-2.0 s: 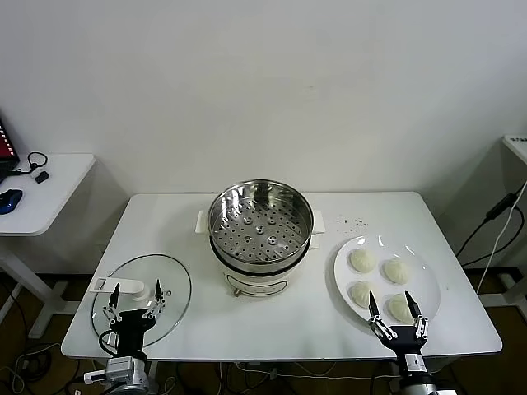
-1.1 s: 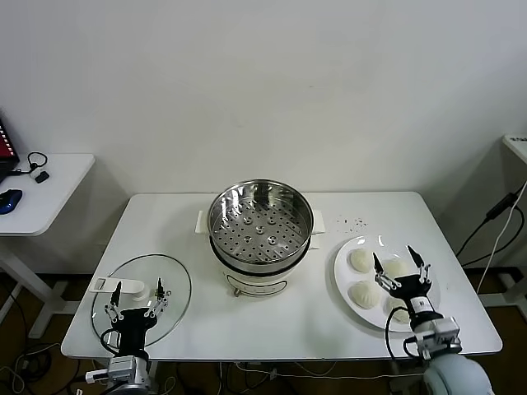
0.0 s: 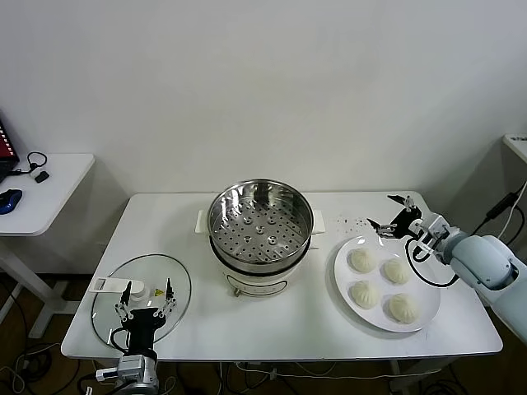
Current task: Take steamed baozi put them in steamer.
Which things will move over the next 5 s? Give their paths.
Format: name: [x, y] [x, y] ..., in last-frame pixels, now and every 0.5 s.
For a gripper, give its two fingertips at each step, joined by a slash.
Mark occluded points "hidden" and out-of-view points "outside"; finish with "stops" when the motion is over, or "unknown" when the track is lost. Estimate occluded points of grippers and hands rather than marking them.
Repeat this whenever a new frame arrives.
robot's left gripper: [131, 281]/[169, 278] [138, 282]/[174, 279] [143, 281]/[180, 278] [147, 279]/[183, 277] [145, 280]/[181, 278] stops
robot's right gripper: [387, 197]/[367, 221] [371, 203]/[362, 231] [373, 215]/[374, 243] [371, 222]/[379, 249] [367, 233]/[377, 259] [363, 237]/[371, 263] [362, 242]/[369, 267] [358, 245]/[365, 270] [359, 245]/[365, 269] [360, 247]/[365, 267] [360, 243]/[366, 264]

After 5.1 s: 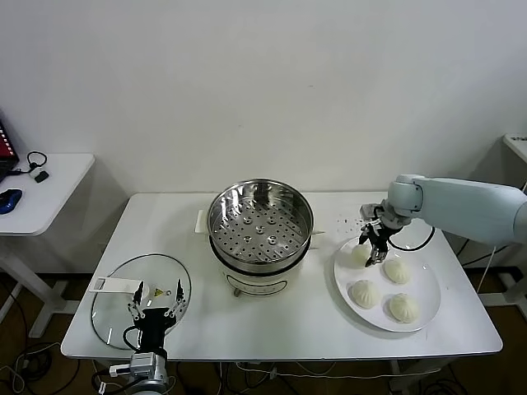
white baozi: [362, 255] [356, 235] [332, 200] [300, 188] [274, 195] [258, 204] stops
robot's right gripper: [359, 240]/[366, 261] [348, 214]/[359, 236] [320, 179]/[338, 199] [281, 181]/[304, 190] [256, 190]/[278, 196] [244, 202]/[265, 207] [243, 201]/[264, 207] [239, 196]/[266, 204] [244, 188]/[274, 195] [286, 186]/[317, 198] [337, 190]/[364, 212]

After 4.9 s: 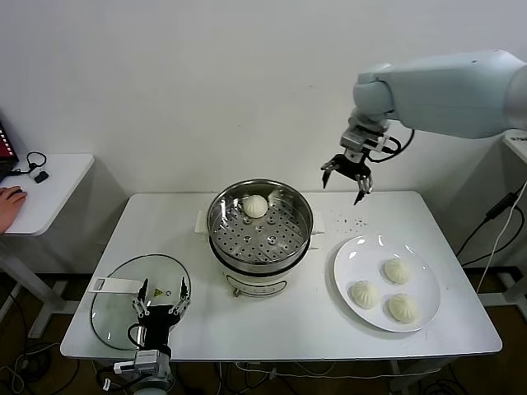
white baozi: [365, 294] [365, 294] [365, 294] [365, 294] [364, 294] [364, 294] [362, 293] [358, 287] [357, 259] [341, 209] [287, 195]
robot's right gripper: [330, 186]/[359, 206] [357, 216]/[375, 244] [370, 245]/[382, 275] [366, 260]/[376, 290] [365, 270]/[374, 299] [361, 278]/[371, 307] [361, 278]/[369, 305] [357, 277]/[363, 294] [356, 244]/[363, 262] [336, 194]/[342, 213] [283, 185]/[288, 205]

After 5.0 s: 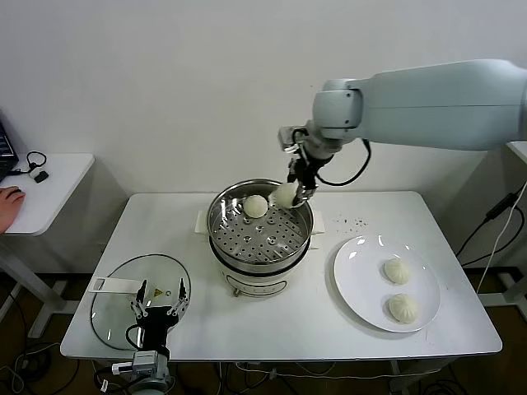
white baozi: [287, 195] [253, 205] [235, 215] [231, 223] stops
robot's left gripper: [146, 280]/[182, 279] [144, 282]/[180, 280] [146, 283]/[181, 281] [145, 284]/[181, 282] [145, 283]/[181, 282] [146, 284]/[181, 283] [145, 286]/[180, 285] [144, 288]/[179, 286] stops
robot's right gripper: [283, 185]/[288, 205] [247, 196]/[250, 214] [234, 209]/[235, 226] [231, 206]/[232, 232] [246, 198]/[249, 226] [295, 187]/[303, 216] [344, 204]/[357, 234] [379, 237]/[395, 268] [395, 262]/[410, 294] [400, 279]/[413, 311] [401, 284]/[414, 315]

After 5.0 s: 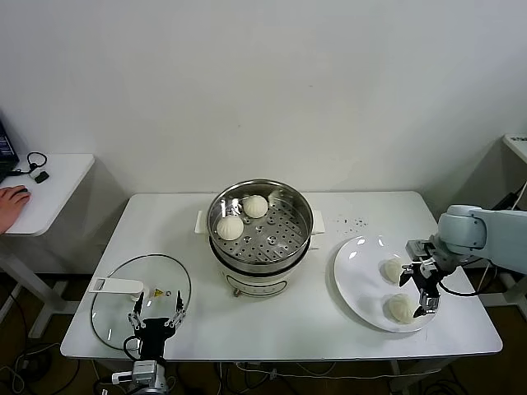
white baozi: [403, 308] [403, 308] [403, 308] [399, 304] [385, 288] [355, 257] [326, 225] [296, 216] [273, 237] [259, 251] [256, 249]
robot's right gripper: [401, 284]/[414, 315] [399, 289]/[411, 320] [398, 290]/[411, 320] [400, 296]/[407, 313] [394, 278]/[401, 294] [370, 222]/[378, 238] [327, 193]/[340, 206] [286, 208]/[303, 215] [261, 235]/[278, 238] [248, 246]/[267, 249] [250, 233]/[283, 240]

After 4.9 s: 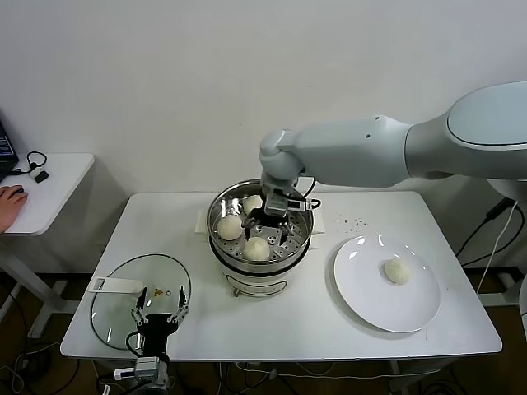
white baozi: [398, 271] [398, 271] [398, 271] [398, 271] [398, 271] [398, 271] [398, 271] [397, 267] [395, 262] [389, 237] [367, 209]
robot's right gripper: [247, 237]/[279, 244] [275, 210]/[308, 219] [330, 204]/[358, 224] [372, 222]/[393, 248] [385, 233]/[403, 260] [391, 246]/[408, 272] [393, 255]/[408, 281] [391, 254]/[404, 279] [393, 257]/[402, 274] [388, 228]/[397, 245] [368, 194]/[376, 212]

